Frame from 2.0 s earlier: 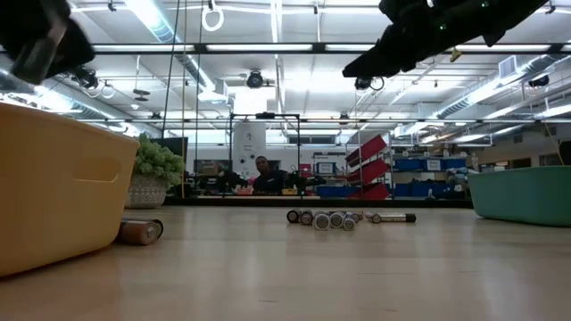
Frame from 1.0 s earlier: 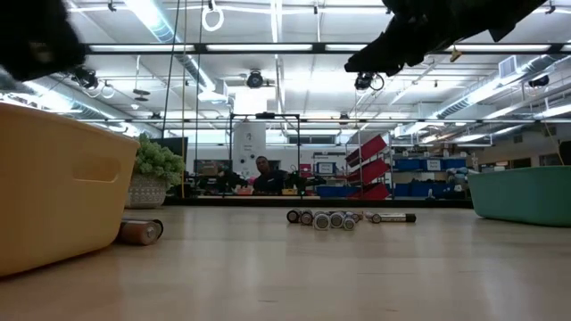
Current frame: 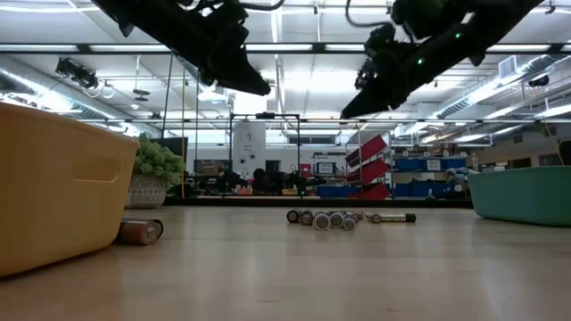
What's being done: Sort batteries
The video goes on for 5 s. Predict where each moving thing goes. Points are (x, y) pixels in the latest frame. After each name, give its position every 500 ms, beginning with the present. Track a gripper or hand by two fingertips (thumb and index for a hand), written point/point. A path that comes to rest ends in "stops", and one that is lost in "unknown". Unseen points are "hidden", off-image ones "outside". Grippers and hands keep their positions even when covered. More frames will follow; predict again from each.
robot's left gripper: (265, 92)/(269, 91) (260, 101)/(264, 100) (263, 106)/(266, 105) (265, 125)/(268, 124) (266, 124)/(269, 123) (265, 124)/(268, 124) (266, 124)/(269, 123) (272, 129)/(274, 129) (277, 143)/(279, 143) (279, 140)/(281, 140) (282, 136)/(284, 136)
robot's right gripper: (342, 117)/(344, 119) (331, 159)/(329, 158) (347, 193)/(344, 191) (347, 183)/(344, 183) (343, 180)/(341, 177) (333, 166)/(331, 165) (356, 187)/(353, 185) (350, 188)/(348, 186) (358, 205)/(357, 202) (357, 204)/(356, 202) (346, 191)/(345, 190)

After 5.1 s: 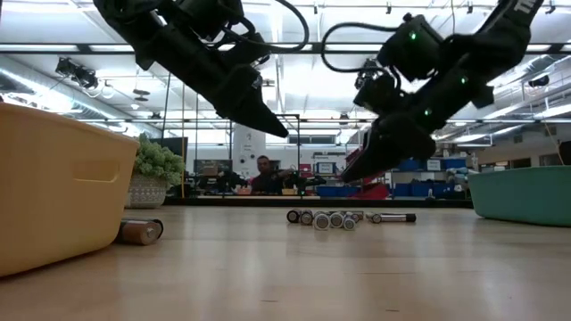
robot's left gripper: (284, 134)/(286, 134) (285, 132)/(287, 132) (285, 132)/(287, 132) (288, 128)/(290, 128) (287, 129)/(289, 129) (288, 128)/(290, 128) (289, 128)/(290, 128) (289, 130)/(289, 129) (298, 115)/(300, 114) (306, 100)/(307, 98) (307, 99)/(307, 99)
robot's right gripper: (345, 179)/(344, 177) (349, 203)/(348, 201) (352, 213)/(352, 210) (344, 200)/(343, 199) (350, 213)/(350, 212) (355, 217)/(354, 215) (349, 230)/(349, 229) (337, 187)/(337, 187) (315, 115)/(315, 115) (312, 106)/(312, 106) (312, 106)/(312, 106)

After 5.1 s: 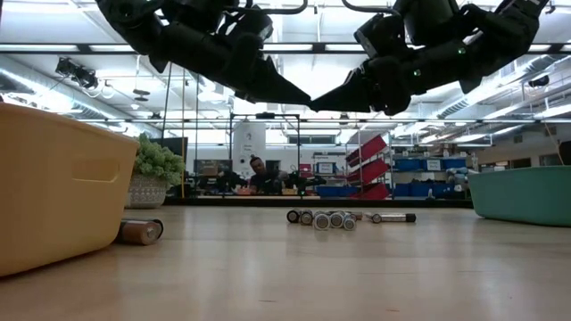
robot's left gripper: (307, 100)/(307, 100) (223, 71)/(222, 70) outside outside outside outside (95, 90)/(75, 85) (172, 66)/(161, 61) (177, 100)/(163, 96) (169, 156)/(150, 159) (96, 184)/(71, 187)
robot's right gripper: (312, 106)/(312, 106) (327, 91)/(327, 91) (325, 94)/(326, 95) (325, 93)/(325, 94) (325, 93)/(325, 95) (325, 90)/(325, 92) (315, 41)/(315, 46) (293, 47)/(294, 54) (250, 91)/(252, 95) (289, 135)/(288, 137) (288, 131)/(287, 133)

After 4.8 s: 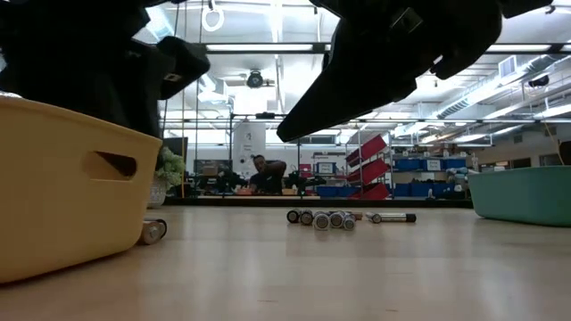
yellow plastic basket: (69, 187) (55, 186) (45, 185) stops
black and copper Duracell battery: (137, 226) (137, 226) (137, 226) (137, 226) (137, 226) (137, 226) (137, 226) (159, 222) (187, 217) (215, 212) (231, 209)
robot's left gripper: (153, 165)/(133, 168) (45, 192)/(14, 196) (5, 148)/outside (46, 124)/(20, 125) (122, 98)/(112, 102) (146, 86)/(140, 91) (148, 85)/(142, 90) (147, 86)/(140, 90) (110, 104)/(101, 108) (137, 82)/(135, 89) (141, 64)/(140, 70)
robot's right gripper: (289, 133)/(288, 135) (269, 114)/(271, 117) (249, 100)/(251, 102) (228, 145)/(229, 146) (186, 204)/(186, 204) (173, 206)/(173, 206) (145, 243)/(145, 243) (150, 233)/(150, 233) (161, 202)/(161, 202) (228, 179)/(228, 179) (235, 194)/(235, 194)

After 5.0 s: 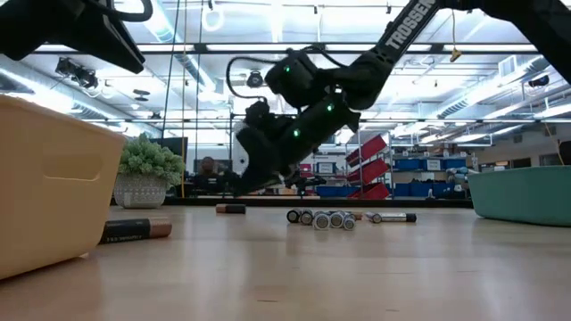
black and copper Duracell battery: (231, 209) (241, 207) (249, 205) (253, 204) stops
human hand: outside outside outside outside (437, 18)/(409, 34) (431, 12)/(379, 27) (481, 24)/(370, 46) (502, 17)/(415, 51) (522, 10)/(459, 57) outside outside
robot's left gripper: (141, 64)/(140, 70) (153, 53)/(152, 60) (149, 60)/(149, 67) (169, 43)/(170, 48) (179, 56)/(179, 58) (176, 7)/(176, 7) (202, 35)/(202, 35) (225, 64)/(225, 64) (235, 86)/(235, 86) (249, 122)/(249, 122) (244, 172)/(244, 172)
robot's right gripper: (235, 194)/(235, 194) (248, 186)/(248, 186) (246, 185)/(246, 185) (272, 139)/(272, 139) (278, 169)/(278, 169) (261, 163)/(261, 163) (255, 183)/(255, 183) (259, 192)/(259, 192) (264, 194)/(264, 194) (295, 148)/(295, 148) (309, 88)/(309, 88)

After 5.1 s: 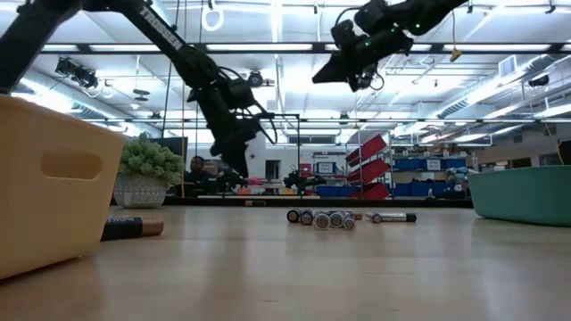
robot's left gripper: (245, 177)/(245, 177) (264, 172)/(264, 172) (267, 197)/(267, 197) (266, 193)/(266, 193) (245, 199)/(245, 199) (250, 198)/(250, 198) (258, 194)/(258, 194) (248, 199)/(248, 199) (254, 200)/(254, 199) (257, 200)/(257, 200) (248, 203)/(248, 203)

